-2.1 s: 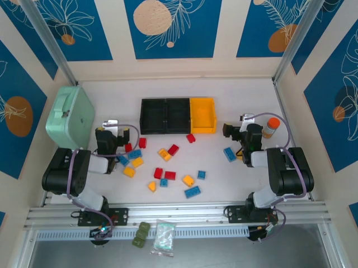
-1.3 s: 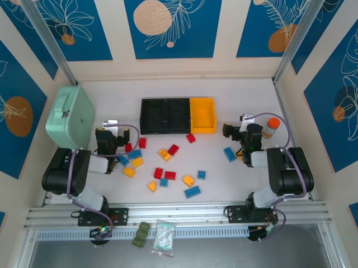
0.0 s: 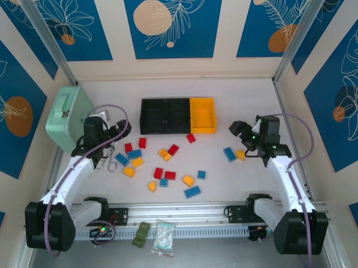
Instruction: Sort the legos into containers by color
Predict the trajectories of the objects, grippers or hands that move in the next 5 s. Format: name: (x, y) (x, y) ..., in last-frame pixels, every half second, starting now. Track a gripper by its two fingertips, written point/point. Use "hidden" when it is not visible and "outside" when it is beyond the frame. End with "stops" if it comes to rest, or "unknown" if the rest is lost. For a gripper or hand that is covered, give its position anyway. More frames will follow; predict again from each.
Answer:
small square blue brick: (201, 175) (201, 175) (201, 174) (198, 161) (200, 128) (201, 118) stops
robot's left gripper: (114, 130)/(128, 124) (141, 160)/(151, 157) (145, 168)/(156, 166) (144, 170)/(155, 167) (152, 156)/(163, 154) (152, 156)/(163, 154) (149, 158)/(161, 155) (142, 163)/(155, 160) (144, 166)/(156, 163) (144, 170)/(156, 168) (142, 173)/(154, 170)
robot's right gripper: (233, 127)/(242, 137) (214, 158)/(226, 163) (198, 173)/(210, 175) (196, 159)/(202, 160) (200, 118)/(205, 120) (199, 114)/(205, 116) (199, 113)/(207, 116) (201, 132)/(212, 135) (204, 152)/(216, 154) (193, 151)/(205, 150) (188, 141)/(199, 140)

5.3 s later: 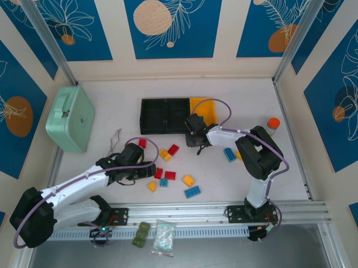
robot's left gripper: (142, 173)/(153, 171) (143, 173)/(155, 170) (147, 165)/(159, 162) (148, 160)/(160, 157) (142, 161)/(155, 158) (130, 168)/(143, 164) (121, 175)/(136, 170) (122, 174)/(132, 170) (122, 174)/(129, 172) (131, 157)/(137, 155) (146, 129)/(152, 127)
robot's right gripper: (191, 141)/(197, 140) (189, 144)/(194, 142) (181, 120)/(186, 120) (177, 119)/(185, 119) (179, 122)/(188, 122) (190, 137)/(200, 137) (192, 145)/(201, 146) (191, 146)/(200, 147) (190, 147)/(199, 148) (182, 148)/(191, 148) (181, 147)/(189, 147)

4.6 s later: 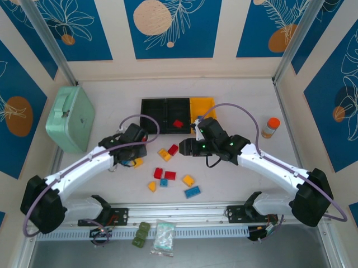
sloped yellow brick: (189, 180) (189, 180) (189, 180) (189, 180) (189, 180) (189, 180) (185, 180) (183, 179) (182, 179) hidden (154, 122)
robot's left gripper: (134, 151)/(141, 149) (148, 125)/(154, 123) (151, 118)/(160, 116) (147, 120)/(158, 118) (148, 146)/(158, 145) (145, 162)/(155, 161) (143, 165)/(153, 164) (141, 166)/(151, 164) (141, 167)/(151, 165) (140, 166)/(150, 164) (134, 167)/(143, 163)
robot's right gripper: (181, 148)/(189, 148) (181, 147)/(189, 147) (185, 149)/(193, 149) (192, 148)/(201, 149) (200, 154)/(210, 155) (189, 173)/(201, 170) (181, 177)/(190, 173) (179, 176)/(189, 171) (180, 178)/(185, 175) (174, 153)/(179, 151) (154, 122)/(159, 121)

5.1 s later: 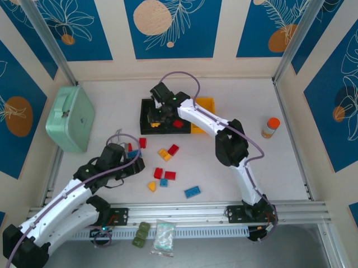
long blue brick: (192, 192) (192, 192) (192, 192) (192, 192) (192, 192) (192, 192) (193, 174) (196, 138) (199, 112) stops
robot's left gripper: (133, 168)/(143, 164) (131, 171)/(140, 167) (131, 172)/(141, 167) (140, 170)/(149, 167) (141, 172)/(151, 170) (141, 174)/(150, 172) (141, 174)/(150, 171) (148, 161)/(157, 159) (155, 147)/(164, 144) (153, 149)/(162, 146) (151, 150)/(160, 148)
robot's right gripper: (153, 120)/(158, 120) (148, 117)/(155, 117) (153, 118)/(161, 117) (174, 146)/(188, 143) (184, 182)/(201, 177) (186, 194)/(201, 189) (188, 182)/(200, 179) (191, 129)/(203, 130) (195, 108)/(205, 111) (197, 106)/(208, 109) (195, 105)/(209, 109)

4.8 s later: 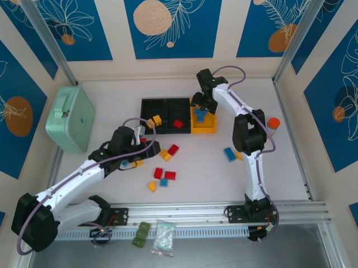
long blue brick: (229, 154) (229, 154) (229, 154) (229, 154) (229, 154) (225, 157) (220, 160) (213, 147) (209, 120) (207, 115) (209, 120)
robot's left gripper: (152, 150)/(160, 148) (151, 152)/(159, 149) (154, 156)/(163, 153) (166, 157)/(175, 155) (167, 157)/(176, 155) (166, 157)/(175, 156) (165, 159)/(174, 158) (166, 159)/(174, 157) (164, 158)/(173, 156) (162, 158)/(172, 157) (160, 158)/(169, 156)
robot's right gripper: (196, 107)/(209, 111) (195, 105)/(208, 109) (206, 125)/(220, 128) (219, 141)/(234, 146) (219, 143)/(233, 148) (215, 151)/(228, 154) (213, 160)/(224, 161) (212, 148)/(218, 149) (206, 117)/(211, 117) (205, 116)/(211, 116) (200, 115)/(211, 114)

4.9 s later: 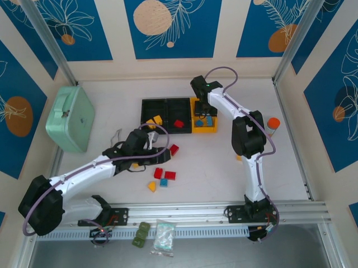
yellow brick: (137, 162) hidden hidden hidden hidden hidden hidden hidden hidden (154, 114) (154, 114)
robot's left gripper: (161, 158)/(170, 156) (145, 161)/(156, 158) (131, 165)/(146, 161) (128, 165)/(143, 160) (132, 164)/(141, 161) (137, 148)/(147, 146) (146, 125)/(156, 123) (149, 114)/(159, 112) (148, 114)/(160, 112) (146, 121)/(158, 119) (161, 141)/(172, 144)
robot's right gripper: (201, 115)/(212, 115) (196, 114)/(208, 115) (183, 143)/(195, 142) (175, 158)/(186, 157) (175, 157)/(186, 156) (175, 157)/(186, 156) (179, 152)/(191, 153) (183, 155)/(195, 156) (184, 155)/(197, 156) (187, 156)/(200, 157) (191, 153)/(204, 157)

